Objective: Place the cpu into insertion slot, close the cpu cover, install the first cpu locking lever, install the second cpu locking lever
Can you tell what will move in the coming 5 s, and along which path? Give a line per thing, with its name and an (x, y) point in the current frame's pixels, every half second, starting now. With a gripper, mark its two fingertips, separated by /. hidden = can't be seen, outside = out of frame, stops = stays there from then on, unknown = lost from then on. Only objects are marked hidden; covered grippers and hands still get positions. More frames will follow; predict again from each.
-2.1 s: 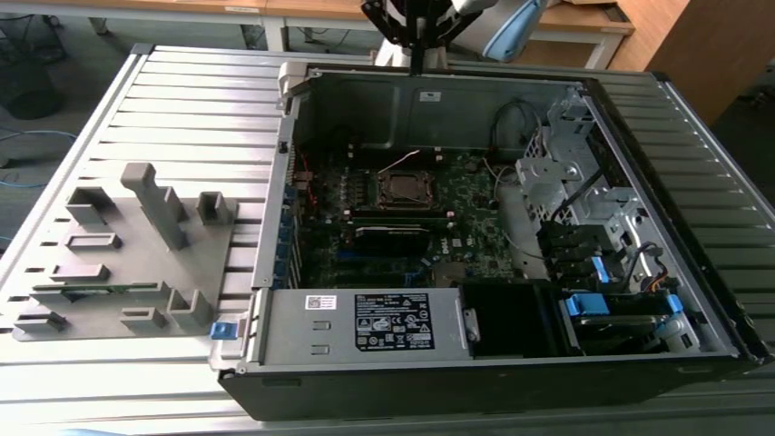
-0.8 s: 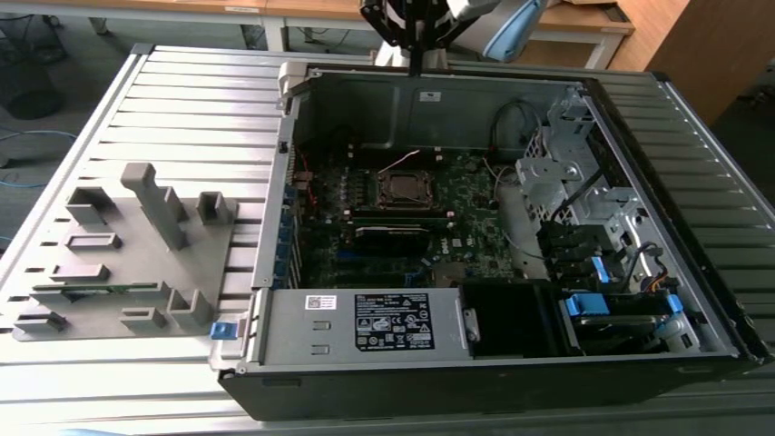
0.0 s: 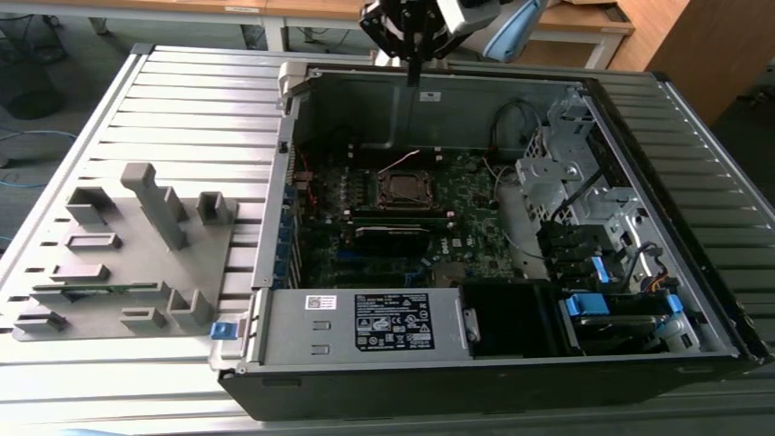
gripper: (413, 79)/(412, 79) (412, 84)/(412, 84) (412, 84)/(412, 84) (412, 85)/(412, 85) (411, 88)/(411, 88) (411, 90)/(411, 90) (411, 90)/(411, 90) (411, 90)/(411, 90) (411, 93)/(410, 93) stops

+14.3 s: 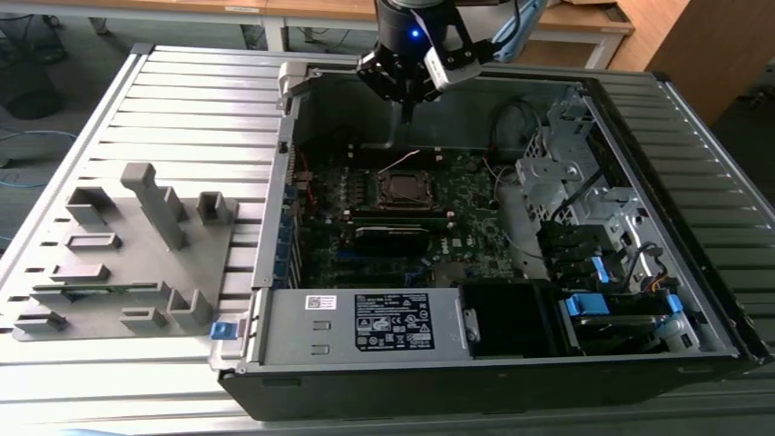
gripper: (406, 116)/(406, 116) (406, 117)/(406, 117) (406, 118)/(406, 118) (406, 118)/(406, 118) (406, 119)/(406, 119) (406, 119)/(406, 119) (406, 120)/(406, 120) (406, 123)/(406, 123) (405, 126)/(405, 126) (404, 130)/(404, 130) (404, 133)/(404, 133)

